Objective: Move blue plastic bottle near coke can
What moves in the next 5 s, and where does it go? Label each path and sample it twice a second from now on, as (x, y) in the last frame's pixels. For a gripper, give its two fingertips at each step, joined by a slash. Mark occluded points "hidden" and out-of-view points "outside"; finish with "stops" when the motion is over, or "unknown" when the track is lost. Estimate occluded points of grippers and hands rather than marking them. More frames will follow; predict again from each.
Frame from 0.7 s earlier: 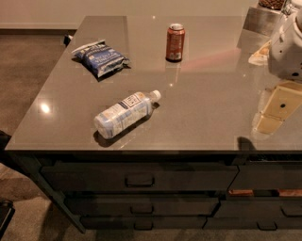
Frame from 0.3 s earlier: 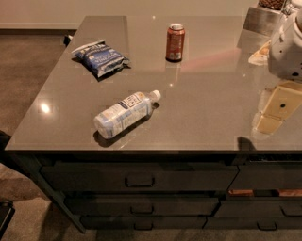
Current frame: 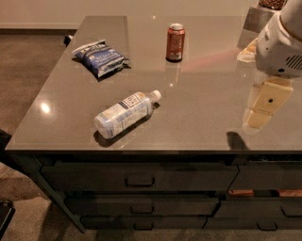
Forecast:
clear plastic bottle with blue label: (126, 114) (126, 114) (126, 114) (126, 114) (126, 114) (126, 114) (126, 114) (126, 109) (129, 97) (142, 76) (155, 65)
robot gripper: (250, 131)/(239, 59) (224, 124)/(209, 56) (199, 119)/(181, 58) (177, 117)/(158, 61) (159, 117)/(139, 66) (154, 121)/(130, 76) (147, 121)/(130, 89) (142, 115)/(134, 95) (143, 104)/(139, 87) (150, 86)/(150, 68) (161, 76)/(162, 60)

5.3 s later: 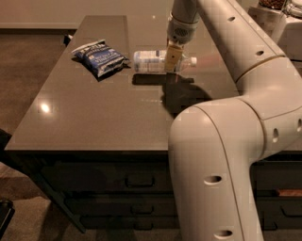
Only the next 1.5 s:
clear plastic bottle with blue label: (163, 62) (172, 62) (177, 63) (179, 59)
robot gripper: (168, 73)/(170, 56) (176, 74)/(178, 57) (180, 74)/(183, 58) (182, 70)/(185, 54)

